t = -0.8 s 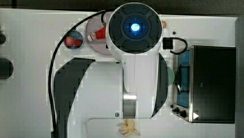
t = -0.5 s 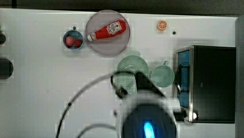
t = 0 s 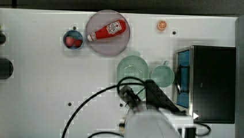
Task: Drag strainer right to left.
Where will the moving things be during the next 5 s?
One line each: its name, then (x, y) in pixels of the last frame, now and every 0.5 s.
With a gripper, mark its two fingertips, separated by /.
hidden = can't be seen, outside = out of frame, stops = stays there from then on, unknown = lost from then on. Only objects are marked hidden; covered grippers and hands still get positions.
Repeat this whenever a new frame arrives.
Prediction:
green oval strainer: (133, 79) (133, 79) (133, 79) (133, 79) (130, 79) (120, 80) (105, 82) (88, 84) (76, 85) (64, 83) (50, 84)
gripper: (148, 115)/(130, 93) (137, 94)/(130, 76) (129, 93)/(127, 77) (125, 92)/(124, 77) (120, 91)/(118, 76) (110, 93)/(110, 78) (94, 93)/(94, 78) (77, 95)/(76, 80) (67, 93)/(67, 78) (55, 90)/(55, 75) (37, 93)/(38, 78)

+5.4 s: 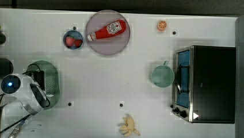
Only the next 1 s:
gripper: (37, 94)/(37, 79) (51, 96)/(49, 80) (79, 73)/(68, 50)

